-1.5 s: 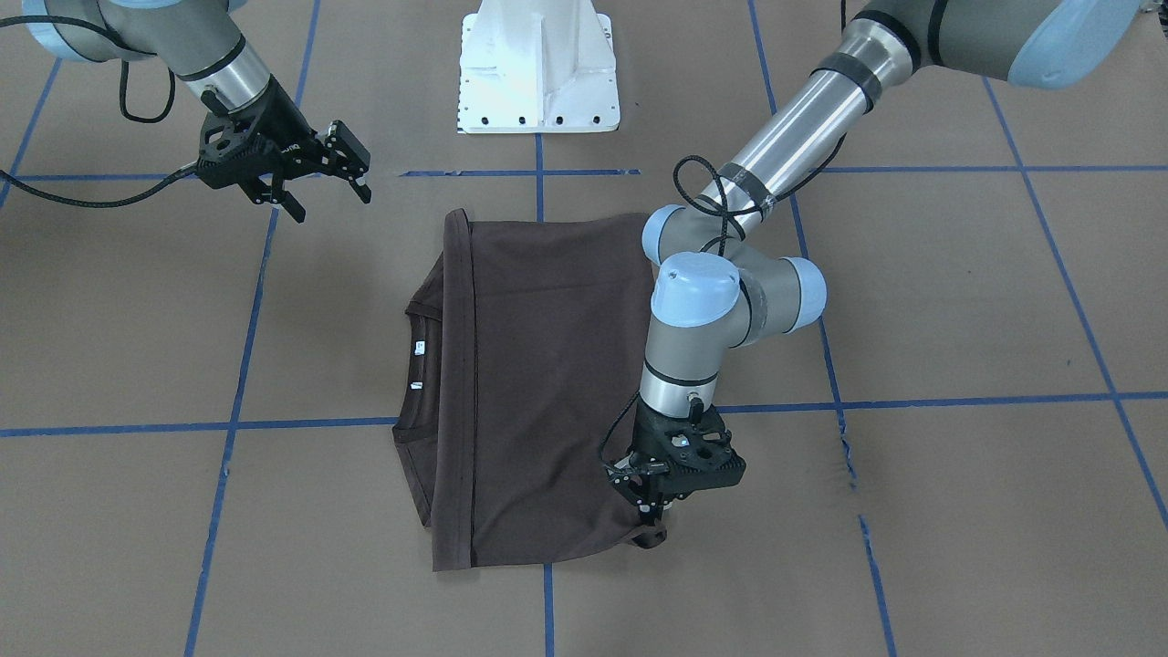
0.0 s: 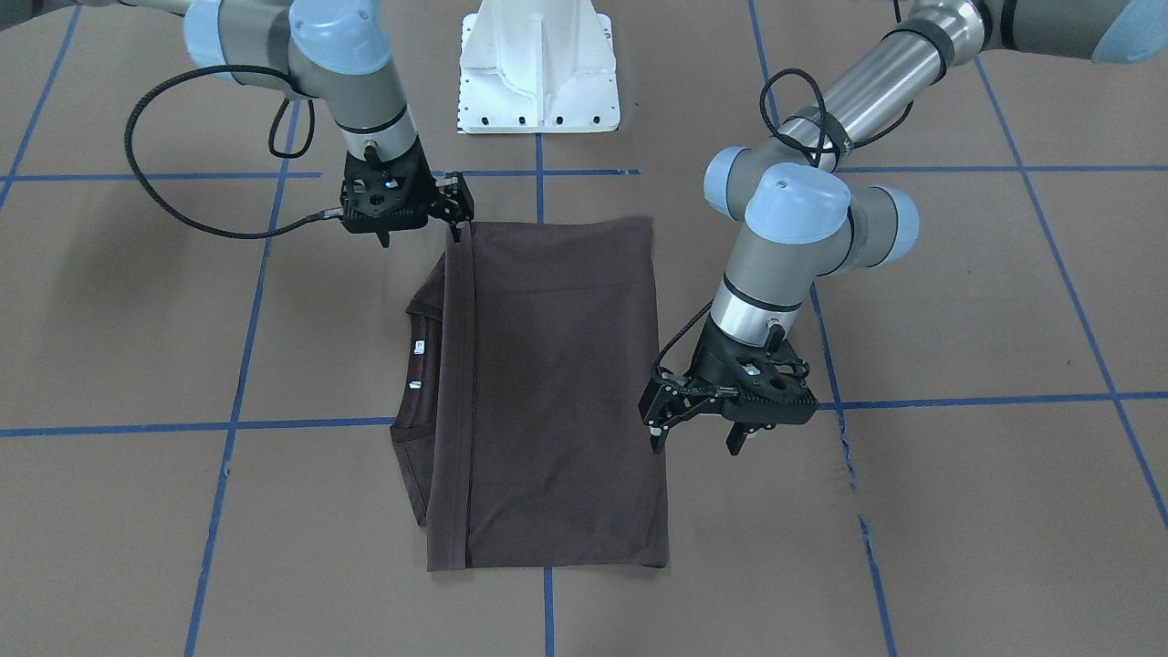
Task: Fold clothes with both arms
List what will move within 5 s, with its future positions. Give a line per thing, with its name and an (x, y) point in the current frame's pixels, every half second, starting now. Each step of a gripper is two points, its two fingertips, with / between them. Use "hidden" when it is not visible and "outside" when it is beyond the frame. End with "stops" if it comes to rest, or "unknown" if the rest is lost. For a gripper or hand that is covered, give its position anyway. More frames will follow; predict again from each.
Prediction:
robot's left gripper: (726, 452)/(656, 449) (720, 433)/(651, 429) (718, 431)/(649, 426) (718, 431)/(649, 426) (717, 431)/(648, 426) (716, 430)/(647, 425) (715, 429)/(646, 425) (712, 429)/(644, 423) (707, 427)/(639, 421) stops
robot's right gripper: (454, 238)/(389, 243) (485, 241)/(424, 243) (482, 243)/(423, 242) (472, 246)/(413, 244) (463, 250)/(404, 247) (464, 248)/(404, 246) (460, 250)/(401, 247) (451, 256)/(391, 253) (426, 264)/(364, 258) (371, 270)/(305, 264) (415, 297)/(346, 298)

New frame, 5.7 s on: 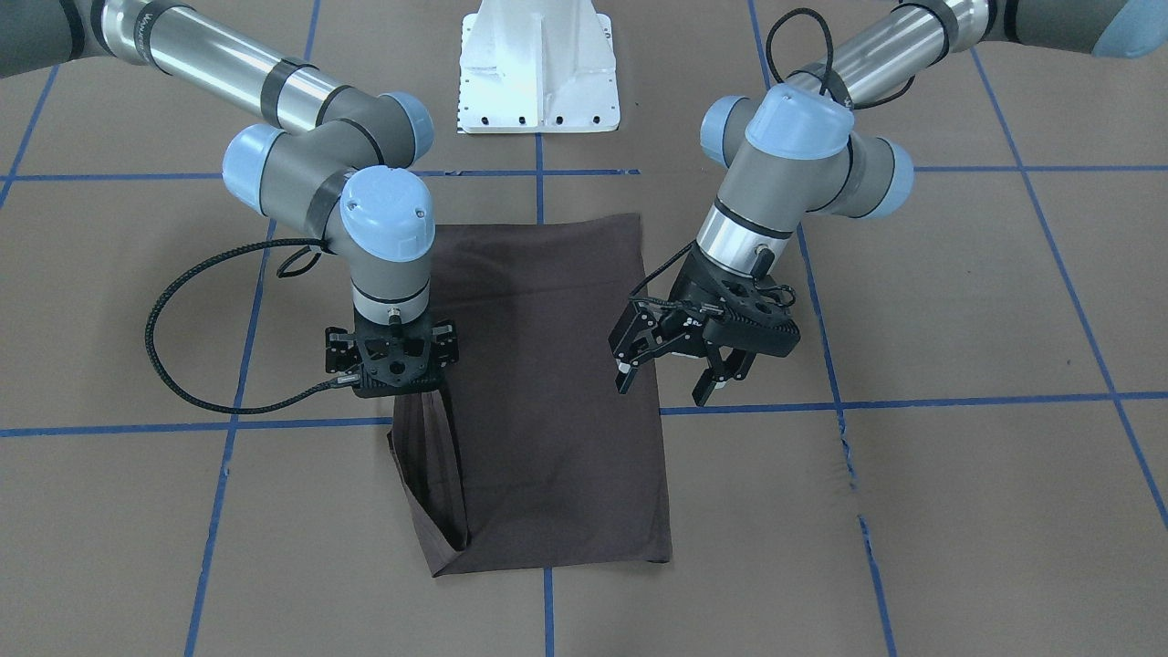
robot's left gripper: (693, 403)/(623, 390) (704, 388)/(634, 373) (704, 386)/(633, 371) (703, 385)/(632, 369) (700, 383)/(630, 367) (697, 382)/(626, 366) (697, 380)/(626, 364) (686, 336)/(625, 331) (679, 264)/(628, 271) (647, 219)/(598, 230) (642, 218)/(597, 229)
robot's right gripper: (429, 372)/(359, 379) (438, 382)/(369, 389) (438, 387)/(371, 394) (438, 387)/(371, 394) (426, 393)/(358, 400) (376, 413)/(304, 420) (399, 416)/(324, 425) (433, 339)/(359, 347) (435, 267)/(365, 273) (435, 255)/(366, 261) (436, 255)/(366, 261)

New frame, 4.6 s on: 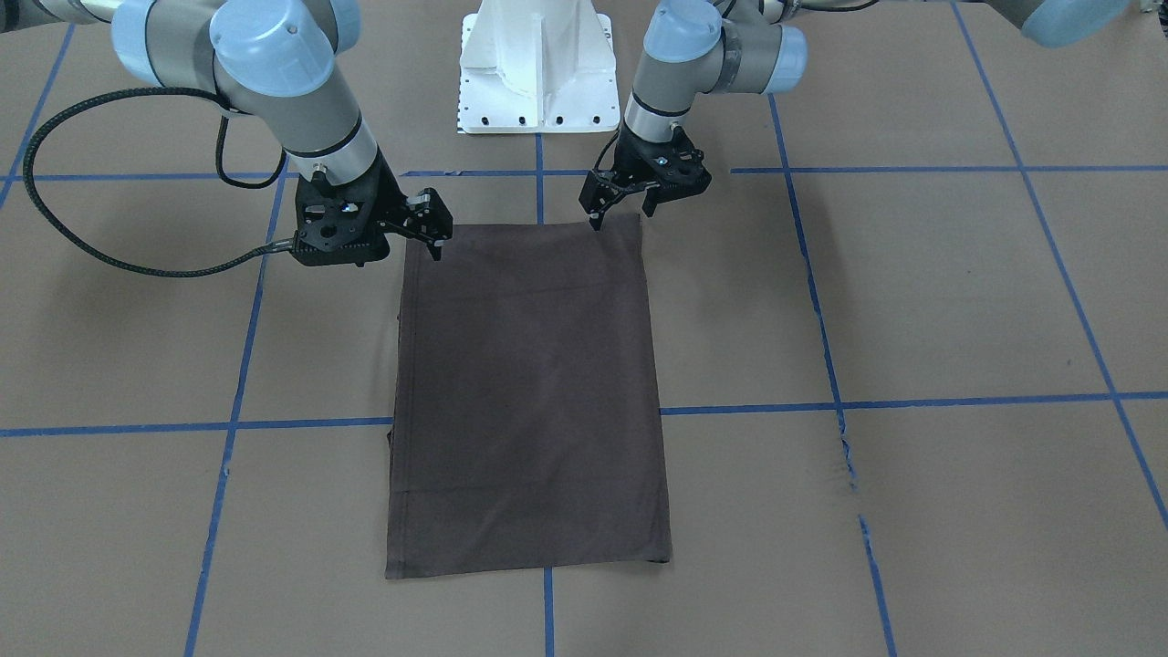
robot's left gripper: (644, 216)/(595, 227) (643, 220)/(599, 230) (637, 226)/(609, 233) (624, 225)/(622, 226) stops
robot's right gripper: (435, 255)/(366, 261) (436, 255)/(366, 261) (436, 255)/(367, 261) (433, 256)/(364, 262) (447, 254)/(384, 246) (470, 246)/(419, 227) (463, 249)/(417, 225) (460, 252)/(414, 227) (460, 251)/(415, 227) (456, 250)/(422, 232) (459, 250)/(425, 231)

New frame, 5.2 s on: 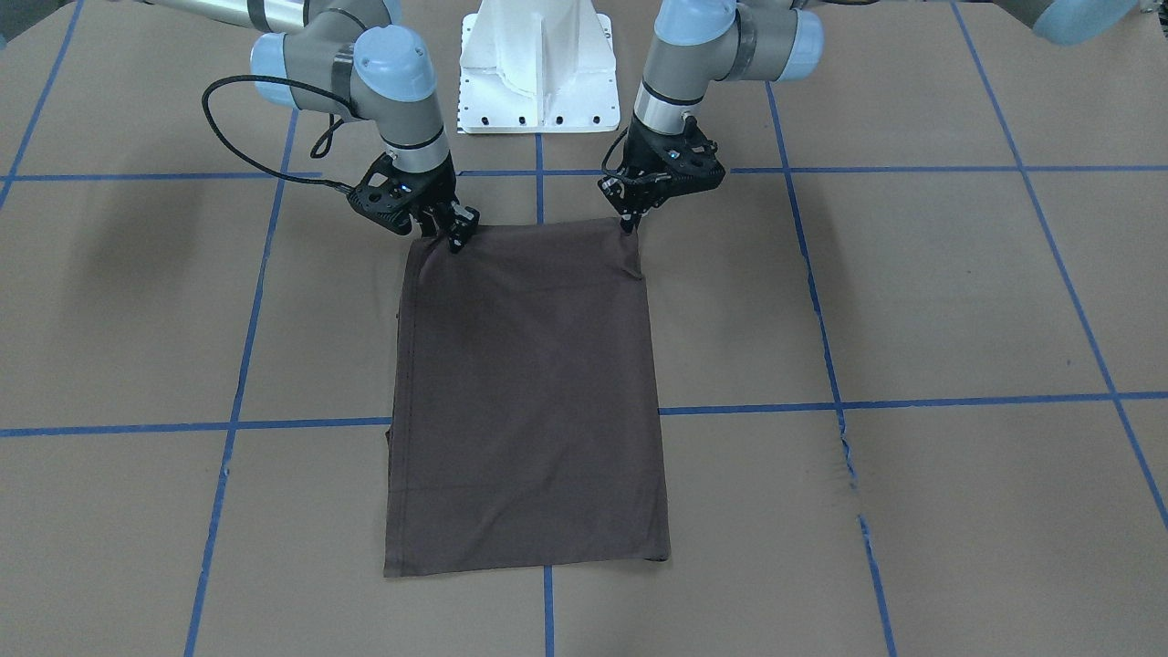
dark brown T-shirt: (527, 396) (524, 396) (522, 375) (522, 319) (525, 319) (529, 342) (533, 365) stops
robot's left gripper: (628, 230)/(626, 231) (628, 231)/(626, 231) (624, 223)/(623, 224) (612, 160)/(611, 160) (604, 113)/(603, 113) (618, 205)/(616, 205) (653, 326)/(649, 327) (707, 395)/(652, 404) (772, 408)/(703, 411) (1038, 397)/(957, 387) (1150, 380)/(1062, 372)
robot's right gripper: (457, 249)/(431, 235) (447, 246)/(443, 244) (455, 242)/(452, 240) (448, 187)/(444, 185) (448, 162)/(444, 161) (446, 242)/(441, 241) (452, 362)/(447, 360) (457, 453)/(406, 435) (387, 463)/(318, 446) (83, 436)/(5, 437) outside

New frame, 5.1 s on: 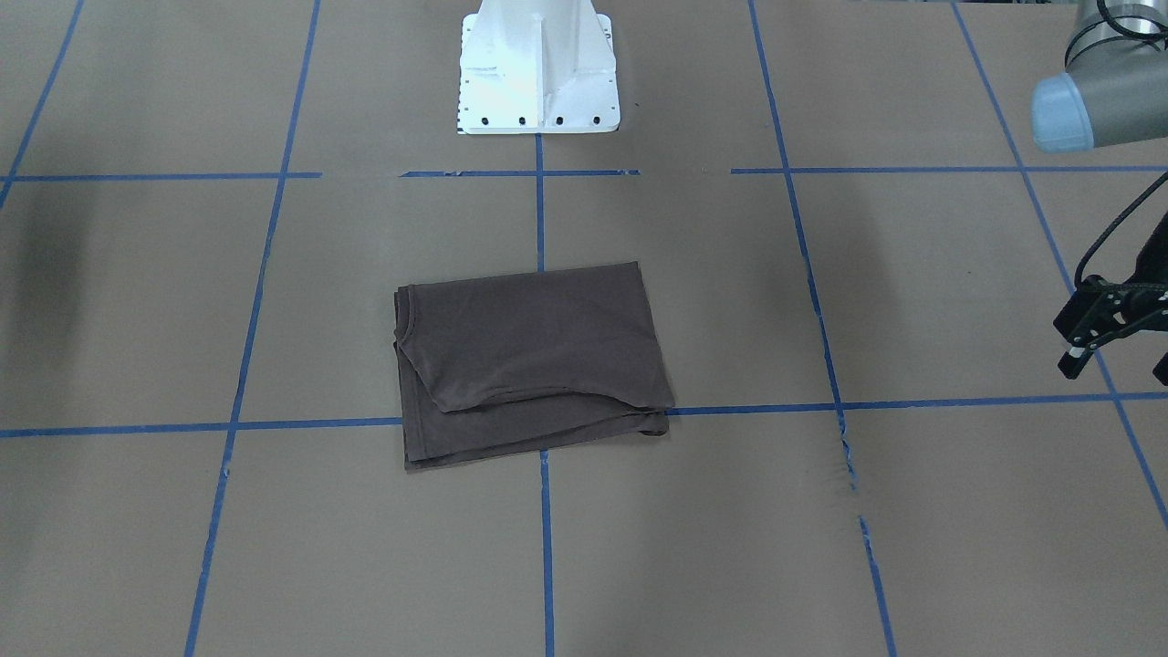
robot's left gripper: (1154, 381)/(1065, 373) outside/(1165, 332) outside outside outside outside outside outside outside outside outside

